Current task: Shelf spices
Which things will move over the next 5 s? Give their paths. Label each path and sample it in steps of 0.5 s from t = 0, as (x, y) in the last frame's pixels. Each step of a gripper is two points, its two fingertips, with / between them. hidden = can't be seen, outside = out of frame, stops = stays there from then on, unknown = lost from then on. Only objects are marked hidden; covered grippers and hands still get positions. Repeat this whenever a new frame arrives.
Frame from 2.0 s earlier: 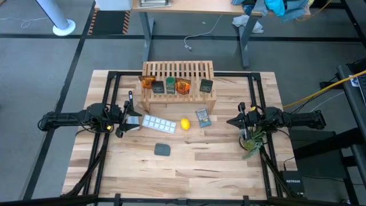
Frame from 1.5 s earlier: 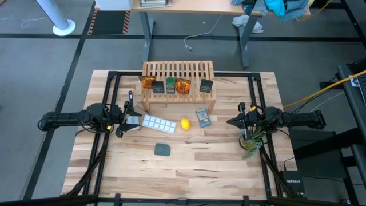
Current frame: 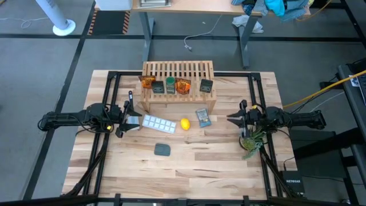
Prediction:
dark spice tin: (206, 86) (206, 86) (206, 86) (206, 86) (206, 86) (206, 86) (205, 87) (204, 90) (210, 101) (211, 121) (204, 140)
robot's right gripper: (227, 119)/(227, 116) (229, 108)/(231, 100) (228, 104)/(231, 96) (215, 96)/(221, 89) (209, 89)/(215, 82) (206, 88)/(210, 81) (203, 89)/(205, 85) (203, 92)/(204, 88) (211, 102)/(210, 98) (213, 127)/(211, 123) (204, 144)/(204, 140)

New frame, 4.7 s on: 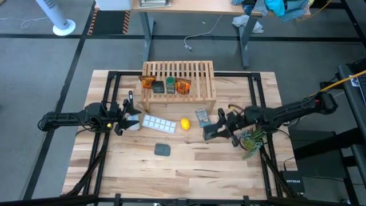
dark spice tin: (210, 132) (200, 146) (187, 149) (185, 150) stops
orange spice pouch: (182, 86) (182, 86) (182, 86) (182, 86) (182, 86) (182, 86) (182, 86) (182, 86) (182, 87) (185, 91) (193, 102)
robot's right gripper: (210, 136)/(208, 131) (199, 149)/(199, 145) (184, 154)/(185, 150) (184, 152)/(185, 148) (182, 156)/(185, 146) (176, 153)/(179, 141) (182, 126)/(190, 115) (187, 95)/(194, 85) (183, 91)/(186, 85) (184, 92)/(184, 91) (197, 99)/(197, 99)

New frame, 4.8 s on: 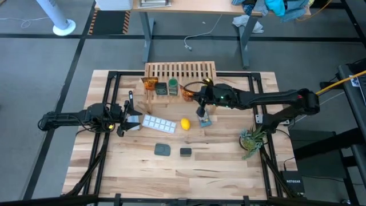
orange spice pouch: (188, 94) (201, 115) (208, 146) (204, 148) (199, 148) stops
robot's left gripper: (143, 115)/(141, 123) (143, 115)/(141, 123) (143, 115)/(141, 123) (143, 115)/(141, 123) (143, 115)/(141, 123) (143, 115)/(141, 123) (143, 115)/(141, 123) (139, 103)/(141, 111) (131, 88)/(135, 95) (131, 85)/(136, 92) (139, 83)/(143, 90)
robot's right gripper: (190, 96)/(190, 96) (203, 119)/(204, 118) (210, 148)/(210, 147) (205, 150)/(205, 150) (199, 149)/(200, 148) (199, 151)/(200, 147) (198, 152)/(201, 145) (195, 154)/(198, 145) stops

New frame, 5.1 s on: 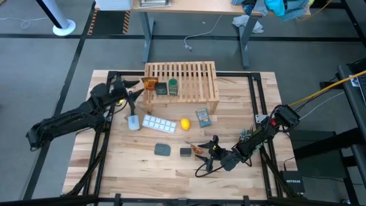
orange spice pouch: (150, 84) (151, 82) (147, 78) (129, 86) (128, 96) (128, 95) (141, 89) (144, 97) (151, 114) (159, 131) (168, 145)
robot's left gripper: (141, 82)/(145, 89) (150, 80)/(153, 85) (146, 78)/(146, 79) (129, 87)/(129, 88) (128, 97)/(128, 97) (129, 95)/(129, 95) (142, 90)/(142, 90) (144, 96)/(144, 96) (147, 112)/(147, 112) (158, 131)/(158, 131) (166, 144)/(166, 144)
robot's right gripper: (195, 155)/(198, 146) (195, 156)/(197, 147) (195, 157)/(197, 148) (195, 157)/(197, 148) (193, 159)/(195, 150) (192, 159)/(194, 149) (195, 152)/(198, 143) (195, 154)/(198, 144) (199, 149)/(201, 139) stops

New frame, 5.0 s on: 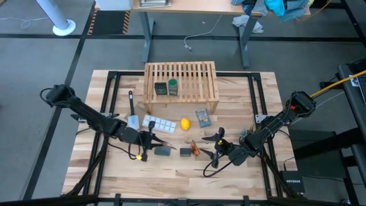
orange spice pouch: (168, 145) (173, 142) (173, 141) (175, 142) (175, 142) (175, 146) stops
robot's left gripper: (166, 144)/(166, 144) (171, 141)/(171, 141) (172, 140)/(172, 140) (174, 142)/(174, 142) (174, 141)/(174, 143) (177, 144)/(176, 148) (178, 140)/(177, 145) (178, 140)/(177, 145) (170, 119)/(171, 125) (153, 94)/(156, 99) (148, 89)/(151, 94)
robot's right gripper: (199, 149)/(202, 139) (204, 155)/(206, 144) (209, 156)/(212, 145) stops

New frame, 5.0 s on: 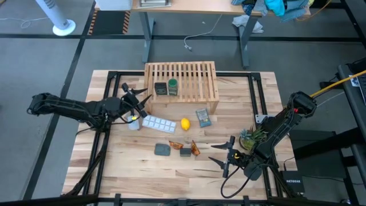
dark spice tin: (161, 89) (161, 89) (161, 89) (161, 89) (162, 90) (161, 92) (156, 96) (151, 100) (150, 114) (153, 141) (161, 155)
robot's left gripper: (148, 89)/(151, 94) (147, 89)/(150, 94) (144, 84)/(150, 92) (151, 87)/(155, 95) (159, 87)/(162, 95) (161, 89)/(164, 98) (161, 90)/(162, 93) (155, 92)/(156, 96) (148, 114)/(148, 118) (153, 141)/(152, 145) (161, 154)/(160, 158)

